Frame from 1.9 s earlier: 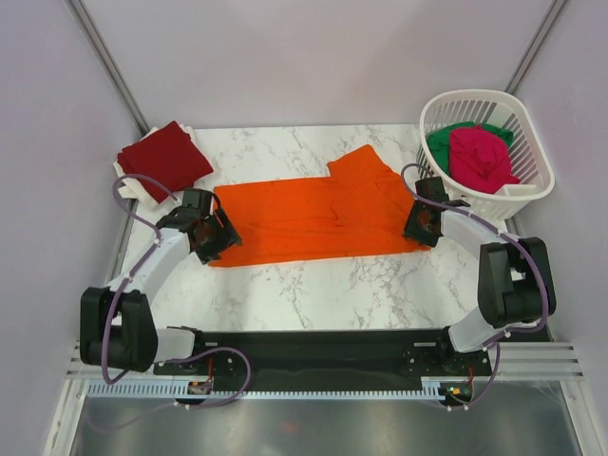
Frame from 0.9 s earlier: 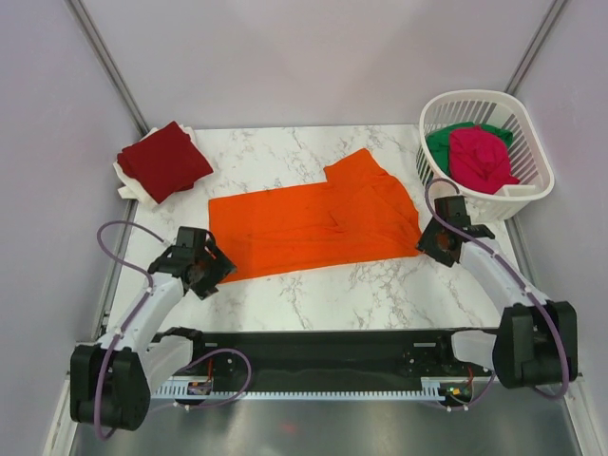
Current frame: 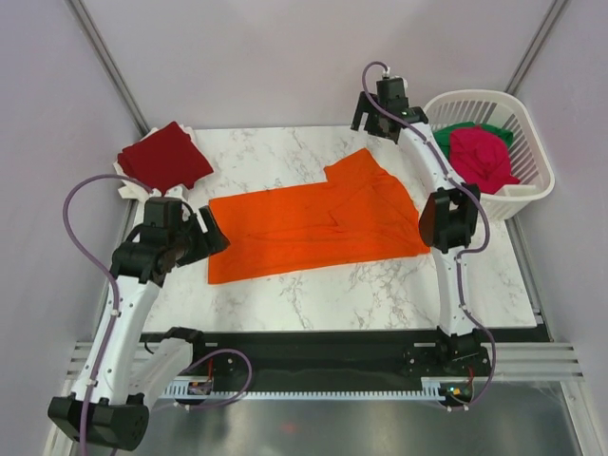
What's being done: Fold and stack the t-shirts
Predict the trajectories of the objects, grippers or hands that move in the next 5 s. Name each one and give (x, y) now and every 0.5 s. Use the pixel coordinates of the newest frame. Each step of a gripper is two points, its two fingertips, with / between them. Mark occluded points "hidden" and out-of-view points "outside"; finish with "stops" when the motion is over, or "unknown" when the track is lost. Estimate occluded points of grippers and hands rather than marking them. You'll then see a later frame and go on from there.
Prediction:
orange t-shirt: (321, 226) (321, 226) (321, 226) (321, 226) (321, 226) (321, 226) (322, 225) (322, 226) (323, 231) (324, 236) (321, 241)
robot's left gripper: (202, 251)/(228, 241) (205, 252)/(230, 244) (205, 252)/(229, 244) (200, 239)/(225, 229) (214, 199)/(233, 193) (213, 197)/(232, 190) (213, 202)/(233, 194) (223, 195)/(224, 195) (222, 198)/(222, 198) (219, 218)/(219, 218) (215, 245)/(215, 245)
robot's right gripper: (356, 127)/(383, 134) (352, 154)/(377, 159) (360, 153)/(366, 154) (363, 156)/(363, 156) (367, 157)/(367, 157) (369, 163)/(369, 163) (368, 166)/(368, 166) (368, 167)/(368, 167) (372, 153)/(372, 153) (387, 180)/(387, 180) (394, 215)/(394, 215)

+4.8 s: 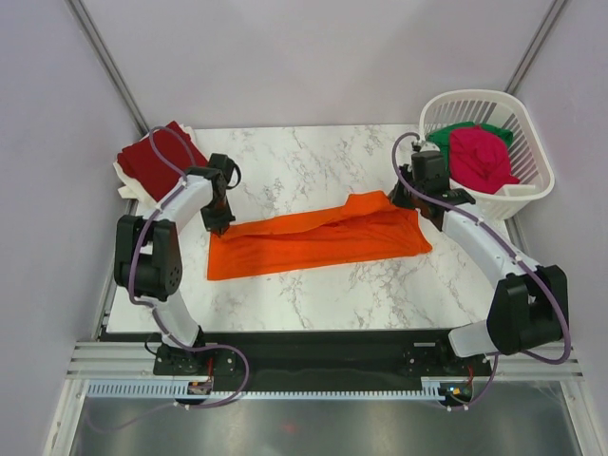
orange t-shirt: (325, 239) (317, 243) (311, 245) (306, 245) (297, 239) (293, 224) (310, 232) (311, 232) (311, 232) (309, 252) (308, 255)
robot's left gripper: (220, 235)/(220, 235) (209, 257)/(216, 255) (195, 246)/(215, 240) (201, 255)/(225, 249) (214, 251)/(214, 251) (242, 274)/(242, 274) (310, 305)/(338, 297) (307, 277)/(339, 271) (296, 285)/(315, 285) (297, 315)/(308, 316) (280, 326)/(304, 330)
robot's right gripper: (391, 196)/(391, 196) (401, 227)/(401, 227) (393, 237)/(418, 246) (385, 248)/(411, 258) (388, 236)/(390, 237) (350, 163)/(354, 164) (343, 148)/(367, 153) (361, 196)/(387, 204) (354, 247)/(375, 251) (355, 251)/(376, 255) (350, 258)/(371, 262)

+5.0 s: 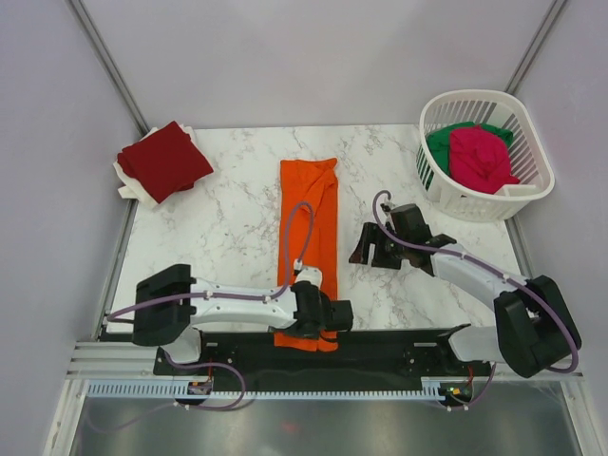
orange t-shirt: (308, 255) (308, 255) (310, 249) (314, 219) (314, 219) (314, 219) (314, 219) (314, 219) (316, 223) (317, 228) (314, 209)
robot's left gripper: (278, 324)/(303, 328) (270, 283)/(292, 281) (292, 270)/(310, 269) (290, 241)/(308, 240) (275, 235)/(299, 234) (274, 298)/(299, 297) (282, 294)/(302, 291) (292, 295)/(305, 293) (301, 297)/(301, 297) (300, 303)/(300, 303) (290, 258)/(290, 258)
robot's right gripper: (349, 260)/(370, 264) (337, 272)/(344, 273) (319, 266)/(323, 267) (333, 229)/(337, 231) (336, 249)/(349, 250) (346, 283)/(367, 285) (345, 285)/(360, 286) (347, 292)/(354, 293) (352, 303)/(352, 303) (358, 299)/(358, 299) (343, 251)/(343, 251)

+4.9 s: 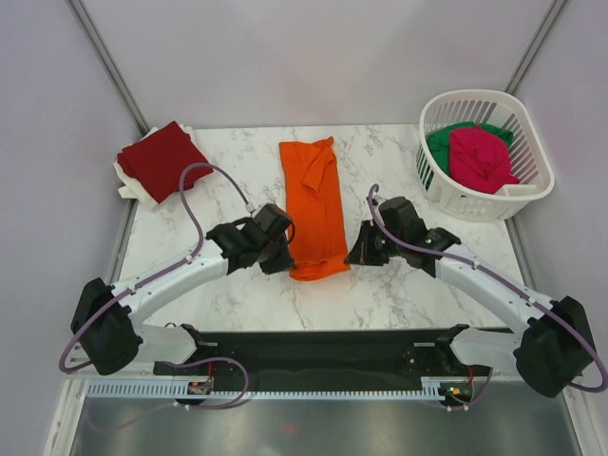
orange t-shirt: (313, 210) (314, 199) (314, 195) (313, 195) (313, 195) (313, 195) (313, 199) (313, 218) (309, 222) (305, 217) (308, 214)
robot's left gripper: (293, 266)/(293, 266) (293, 220)/(293, 220) (289, 197)/(295, 195) (262, 176)/(277, 170) (281, 249)/(298, 245) (286, 246)/(301, 242) (295, 248)/(295, 248) (296, 271)/(296, 271) (290, 257)/(290, 257) (282, 220)/(282, 220) (285, 197)/(285, 197)
robot's right gripper: (346, 261)/(346, 261) (336, 205)/(336, 205) (333, 190)/(347, 194) (342, 160)/(364, 167) (343, 242)/(362, 248) (341, 241)/(350, 245) (343, 246)/(343, 246) (346, 269)/(346, 269) (345, 247)/(345, 247) (332, 209)/(332, 209) (333, 188)/(333, 188)

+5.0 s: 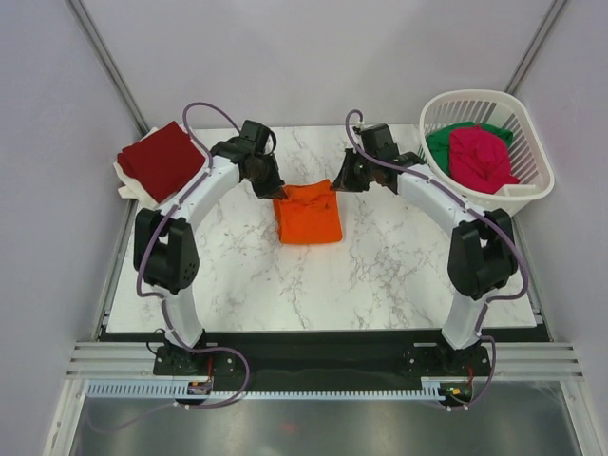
orange t-shirt: (308, 214) (305, 204) (299, 201) (297, 199) (297, 199) (297, 201) (295, 208) (288, 212) (286, 214) (285, 213) (281, 211)
robot's left gripper: (285, 197)/(285, 197) (282, 183)/(282, 183) (272, 188)/(272, 188) (257, 183)/(262, 180) (302, 192)/(304, 192) (292, 219)/(293, 218) (283, 243)/(284, 243) (278, 200)/(285, 198) (268, 199)/(273, 197) (269, 192)/(273, 191) (258, 198)/(261, 197)
robot's right gripper: (333, 188)/(333, 188) (326, 173)/(326, 173) (309, 163)/(324, 169) (321, 174)/(333, 178) (322, 208)/(325, 209) (323, 218)/(326, 219) (320, 216)/(326, 219) (315, 182)/(318, 183) (295, 178)/(295, 179) stops

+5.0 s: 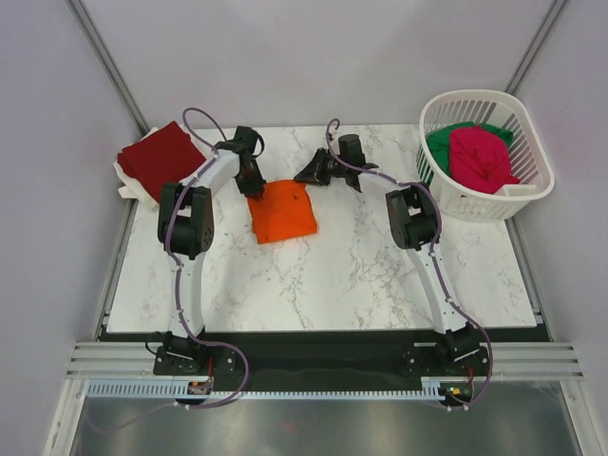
orange t-shirt: (281, 211) (279, 209) (279, 209) (279, 209) (279, 209) (276, 204) (259, 185) (223, 153) (176, 137) (166, 146) (166, 146)
robot's left gripper: (258, 198)/(260, 197) (248, 183)/(261, 177) (234, 204)/(251, 195) (237, 208)/(253, 199) (250, 190)/(256, 187) (255, 186)/(255, 186) (245, 158)/(245, 158) (216, 126)/(216, 126) (148, 110)/(148, 110) (125, 136)/(125, 135) (109, 150)/(130, 130)
robot's right gripper: (297, 180)/(298, 181) (298, 167)/(307, 175) (320, 192)/(332, 199) (324, 237)/(338, 240) (327, 242)/(342, 244) (328, 242)/(343, 245) (328, 241)/(343, 243) (328, 241)/(343, 243) (328, 242)/(343, 245) (328, 246)/(343, 249) (328, 249)/(343, 252)

